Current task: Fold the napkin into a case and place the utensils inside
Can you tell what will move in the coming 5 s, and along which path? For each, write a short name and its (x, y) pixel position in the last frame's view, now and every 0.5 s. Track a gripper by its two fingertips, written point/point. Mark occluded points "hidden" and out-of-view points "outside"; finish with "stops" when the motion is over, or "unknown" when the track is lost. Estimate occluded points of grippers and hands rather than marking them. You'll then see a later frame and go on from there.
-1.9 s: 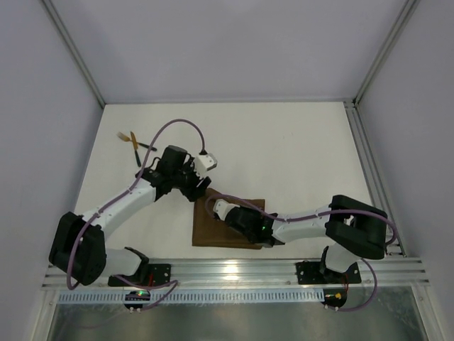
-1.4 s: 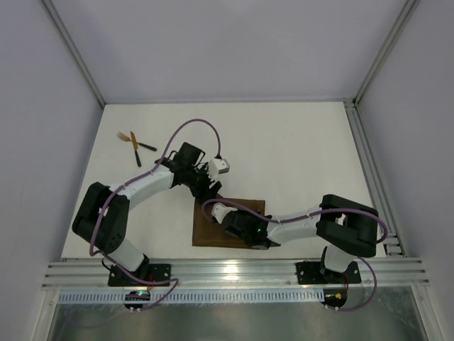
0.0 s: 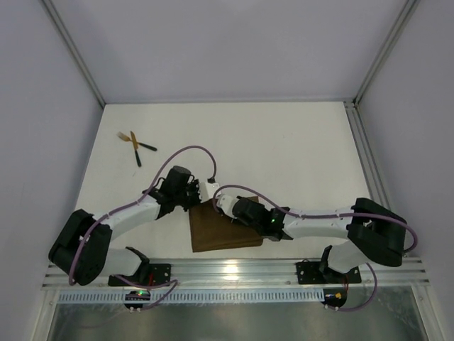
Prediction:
robot's left gripper: (200, 198)/(200, 198) (201, 195)/(201, 195) (202, 197)/(202, 197) (204, 204)/(205, 215) (208, 193)/(210, 197) (208, 185)/(211, 189) (200, 196)/(203, 200) (196, 214)/(197, 218) (195, 212)/(195, 214) stops
robot's right gripper: (245, 214)/(249, 204) (250, 192)/(258, 185) (240, 207)/(241, 206) (239, 206)/(239, 206) (239, 205)/(239, 205) (238, 205)/(239, 205) (239, 205)/(239, 205) (241, 204)/(243, 204) (245, 191)/(255, 190) (241, 186)/(248, 183) (227, 225)/(227, 225)

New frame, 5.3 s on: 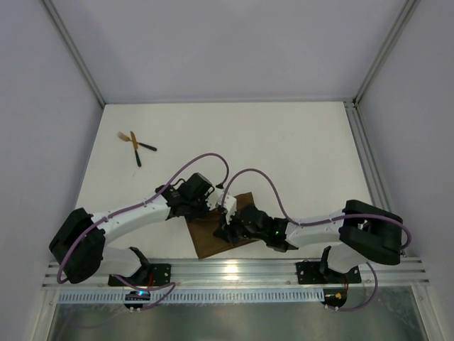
brown cloth napkin: (225, 225) (222, 226) (220, 227) (219, 222) (220, 216) (220, 215) stops
robot's left gripper: (196, 212)/(196, 212) (191, 221)/(191, 221) (194, 216)/(194, 216) (195, 213)/(195, 213) (192, 215)/(192, 215) (192, 214)/(192, 214) (192, 210)/(192, 210) (192, 210)/(192, 210) (191, 213)/(194, 220) (197, 200)/(197, 200) (187, 206)/(187, 206)
robot's right gripper: (214, 233)/(214, 233) (215, 231)/(215, 231) (216, 231)/(216, 231) (210, 223)/(210, 223) (209, 215)/(209, 215) (210, 215)/(210, 215) (226, 209)/(226, 209) (237, 196)/(237, 196) stops

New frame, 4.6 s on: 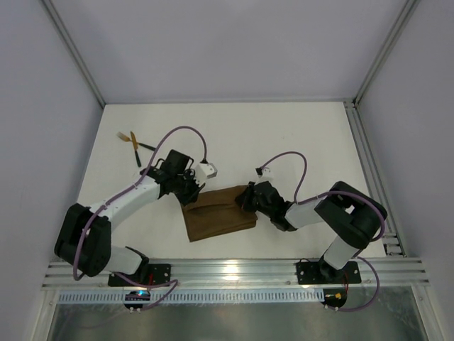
robot's left gripper: (196, 200)/(196, 200) (187, 205)/(187, 205) (189, 202)/(189, 202) (189, 202)/(189, 202) (190, 203)/(191, 204) (193, 207)/(194, 208) (198, 202)/(198, 204) (191, 201)/(192, 202) (192, 197)/(193, 197) (192, 196)/(193, 198) (193, 197)/(196, 203)
robot's right gripper: (236, 198)/(236, 198) (235, 198)/(235, 198) (220, 188)/(220, 188) (216, 192)/(216, 192) (216, 191)/(216, 191) (218, 190)/(218, 190) (223, 189)/(223, 189) (223, 190)/(223, 190) (240, 184)/(240, 184) (247, 183)/(247, 183) (242, 179)/(242, 179)

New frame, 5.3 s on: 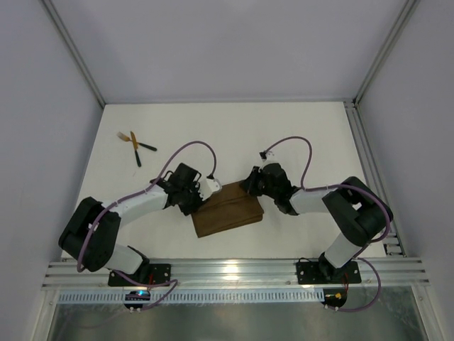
robot's left gripper: (194, 206)/(196, 210) (194, 207)/(196, 211) (195, 207)/(196, 211) (195, 207)/(196, 211) (195, 208)/(197, 212) (191, 207)/(195, 218) (190, 210)/(193, 230) (197, 224)/(195, 250) (207, 222)/(206, 235) (202, 230)/(202, 230) (201, 232)/(201, 232)
robot's right gripper: (241, 184)/(241, 184) (240, 183)/(244, 179) (244, 214)/(243, 200) (254, 225)/(249, 211) (252, 218)/(252, 218) (252, 226)/(252, 226) (251, 228)/(251, 228) (247, 224)/(247, 224) (247, 224)/(247, 224) (246, 225)/(245, 221) (241, 213)/(240, 205)

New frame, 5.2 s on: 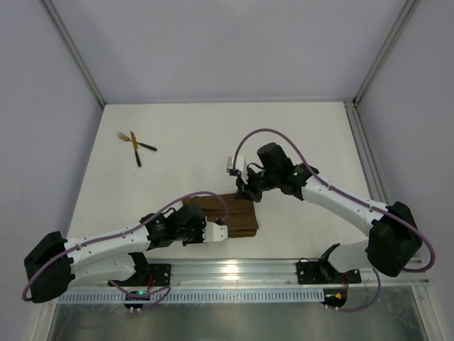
robot's left gripper: (201, 232)/(201, 232) (201, 230)/(201, 230) (204, 216)/(204, 216) (199, 202)/(199, 202) (201, 198)/(201, 198) (201, 200)/(201, 200) (200, 203)/(200, 203) stops
robot's right gripper: (235, 197)/(235, 197) (227, 203)/(227, 203) (225, 204)/(225, 204) (223, 205)/(223, 205) (225, 210)/(226, 210) (239, 191)/(240, 191) (248, 182)/(258, 175) (227, 184)/(244, 164) (210, 226)/(224, 205) (203, 224)/(218, 206) (211, 214)/(213, 212)

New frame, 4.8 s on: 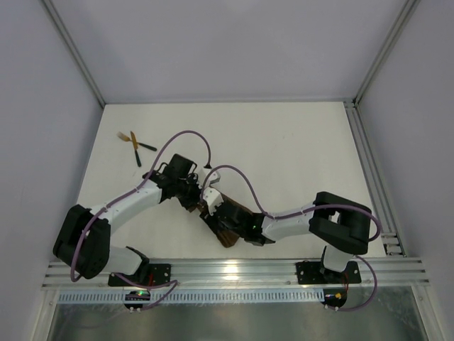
robot's left gripper: (198, 204)/(198, 204) (192, 198)/(200, 212) (192, 197)/(200, 215) (191, 189)/(200, 208) (192, 204)/(198, 226) (190, 198)/(192, 204) (194, 207)/(194, 207) (194, 209)/(194, 209) (193, 213)/(193, 213) stops
robot's right gripper: (205, 218)/(213, 209) (212, 214)/(212, 214) (210, 216)/(210, 216) (213, 214)/(214, 214) (213, 214)/(213, 214) (213, 215)/(213, 215) (209, 218)/(215, 213) (201, 216)/(210, 204) (195, 216)/(202, 206) (204, 221)/(211, 211) (201, 215)/(203, 212)

